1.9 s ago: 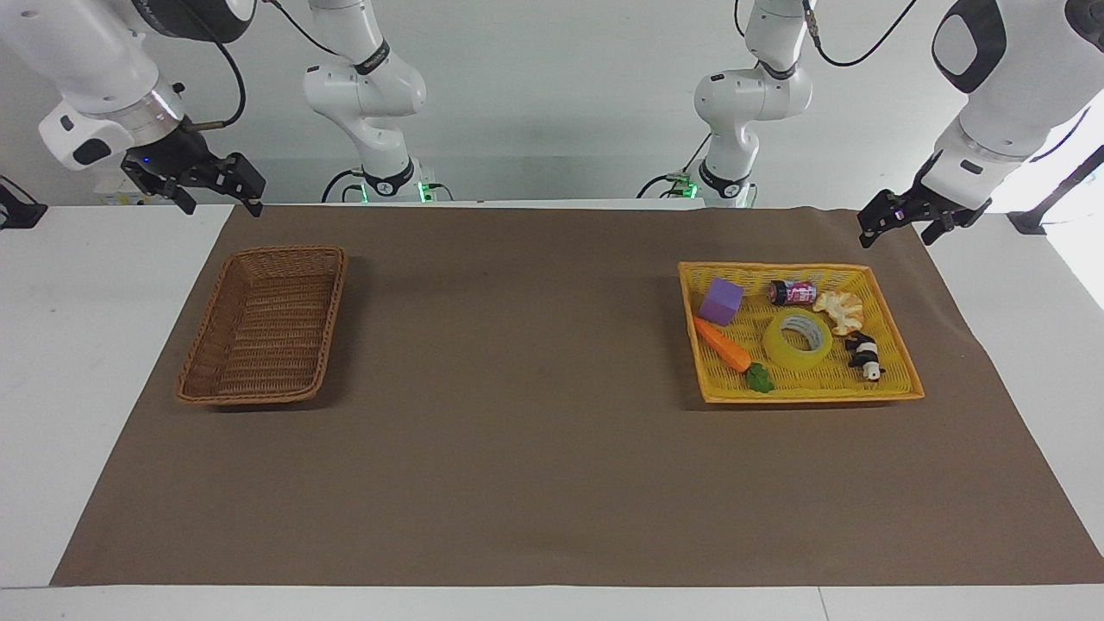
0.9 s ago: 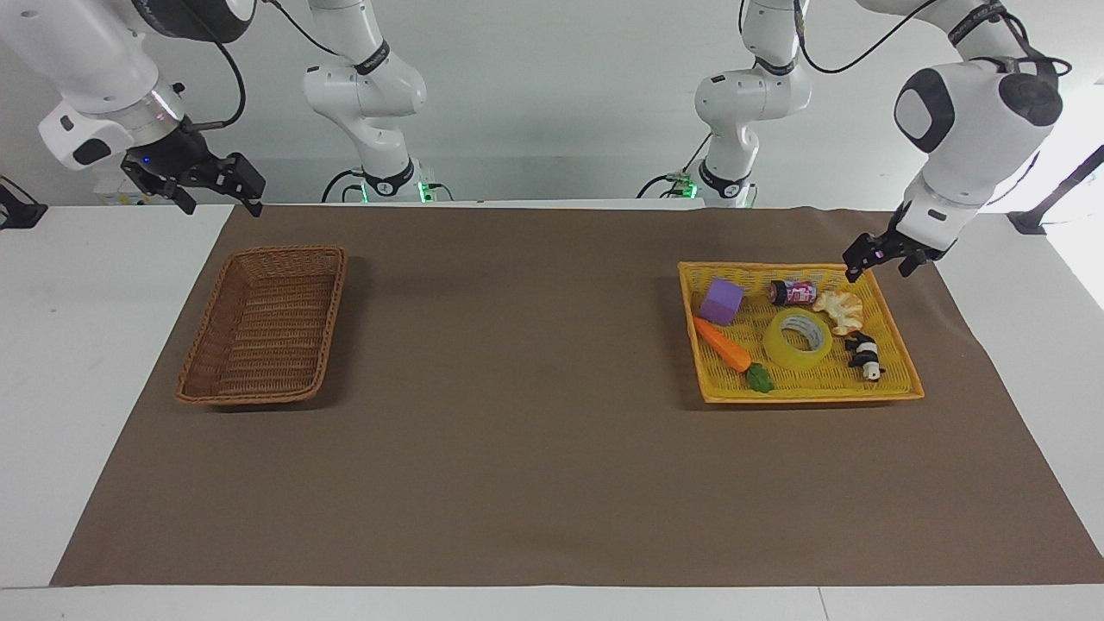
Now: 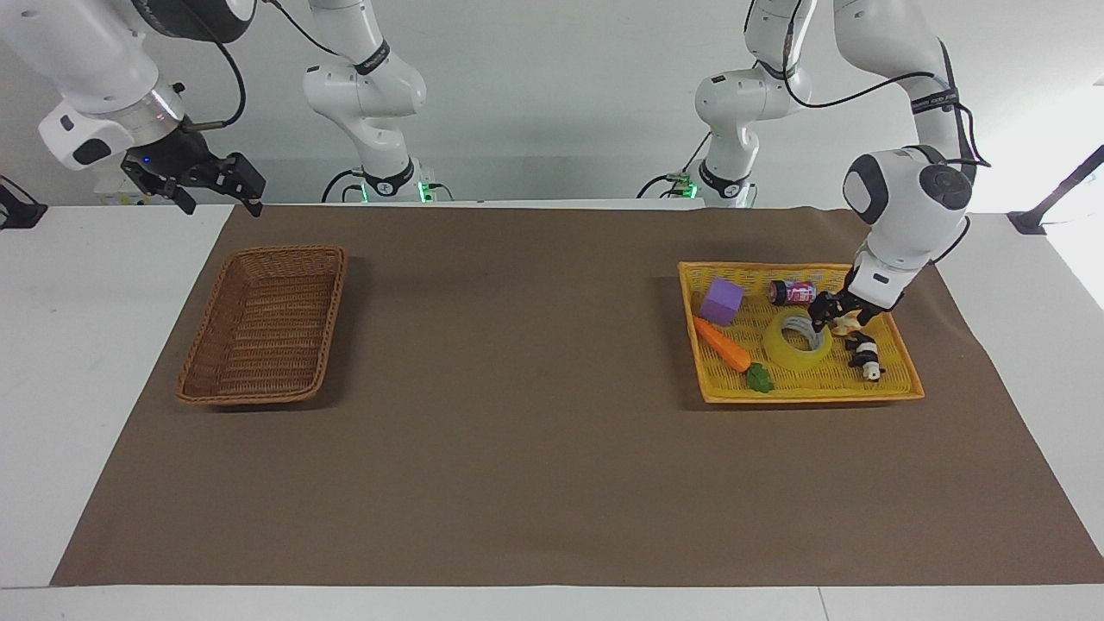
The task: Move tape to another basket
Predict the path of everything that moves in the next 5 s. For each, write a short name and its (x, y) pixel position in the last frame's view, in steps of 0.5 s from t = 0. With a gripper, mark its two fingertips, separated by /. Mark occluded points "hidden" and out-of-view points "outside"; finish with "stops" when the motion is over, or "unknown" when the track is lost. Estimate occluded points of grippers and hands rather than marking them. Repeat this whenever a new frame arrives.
yellow tape roll: (797, 338) (797, 338) (797, 338) (801, 340) (772, 338) (645, 297) (602, 278) (604, 276) (609, 277) (612, 278) (618, 281)
robot's left gripper: (820, 329)/(862, 323) (802, 336)/(840, 329) (799, 341)/(826, 336) (809, 343)/(818, 340) (800, 345)/(810, 343) (641, 305)/(652, 305) (613, 287)/(623, 288) (617, 288)/(628, 289) (621, 289)/(632, 290) (625, 290)/(636, 291) (631, 292)/(642, 292)
robot's right gripper: (193, 209)/(255, 211) (193, 209)/(255, 211) (193, 209)/(255, 211) (193, 209)/(255, 211) (193, 209)/(255, 211) (193, 209)/(255, 211) (193, 209)/(255, 211) (204, 201)/(265, 201) (342, 222)/(389, 196) (502, 250)/(536, 218) (532, 284)/(557, 258)

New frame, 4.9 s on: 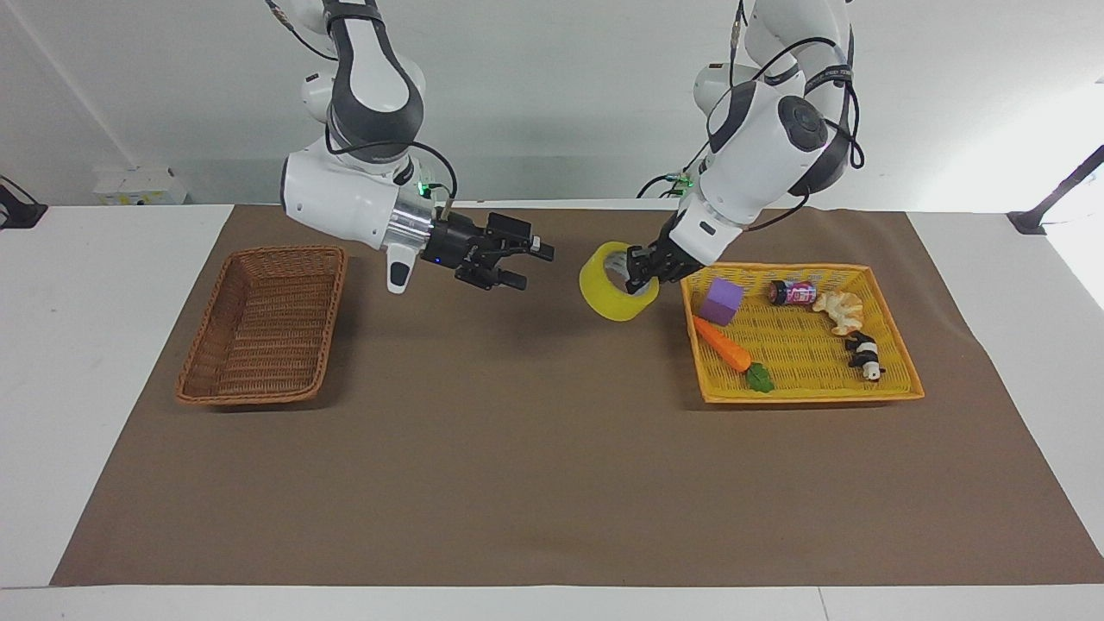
yellow tape roll: (618, 281) (618, 281) (618, 281) (618, 281) (618, 281) (616, 282) (547, 296) (410, 286) (296, 260) (279, 280) (278, 291)
robot's left gripper: (632, 292)/(642, 293) (631, 292)/(642, 292) (631, 292)/(642, 292) (632, 292)/(642, 292) (633, 291)/(643, 291) (633, 292)/(648, 291) (713, 269)/(760, 262) (863, 258)/(910, 249) (889, 256)/(935, 246) (901, 257)/(949, 245) (890, 260)/(941, 249)
robot's right gripper: (527, 283)/(553, 256) (565, 282)/(593, 256) (576, 278)/(604, 252) (586, 276)/(614, 252) (596, 274)/(612, 260) (595, 275)/(611, 261) (550, 289)/(564, 275) (394, 282)/(402, 267) (274, 257)/(280, 242) (265, 280)/(271, 266) (259, 289)/(268, 277)

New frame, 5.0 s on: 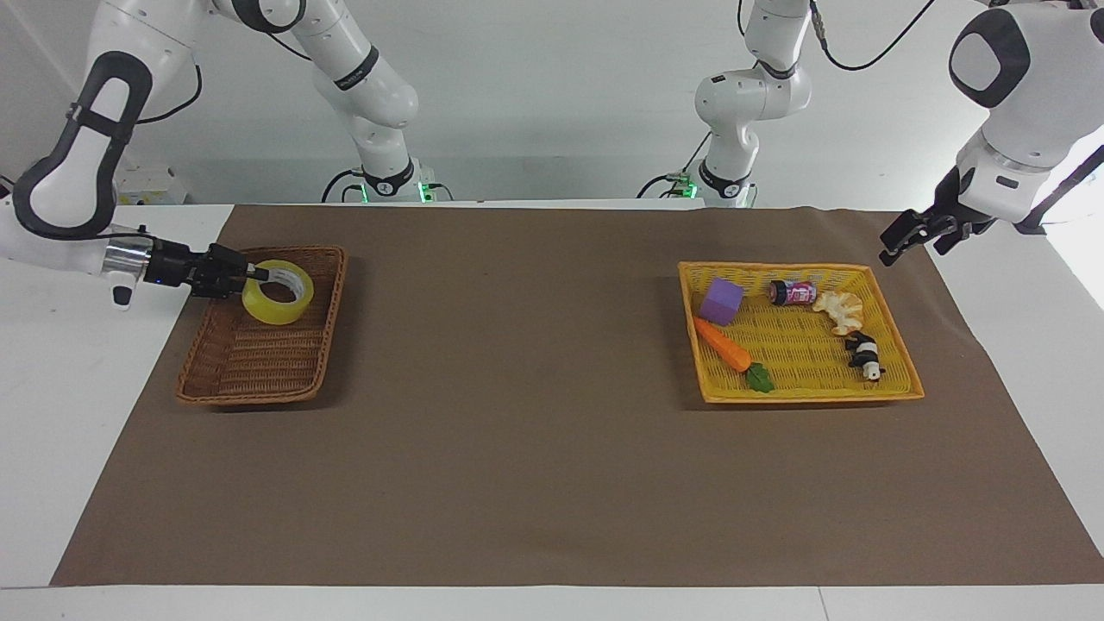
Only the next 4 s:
yellow tape roll: (278, 291) (286, 297) (291, 303) (286, 308) stops
robot's left gripper: (890, 260)/(941, 249) (882, 261)/(933, 251) (883, 261)/(935, 251) (866, 266)/(920, 258) (859, 268)/(915, 260) (852, 269)/(908, 263) stops
robot's right gripper: (259, 289)/(268, 277) (270, 297)/(279, 284) (273, 301)/(282, 287) (265, 314)/(283, 288) (233, 295)/(269, 268) (209, 276)/(256, 254) (207, 206)/(268, 202) (179, 207)/(246, 207) (172, 206)/(239, 207)

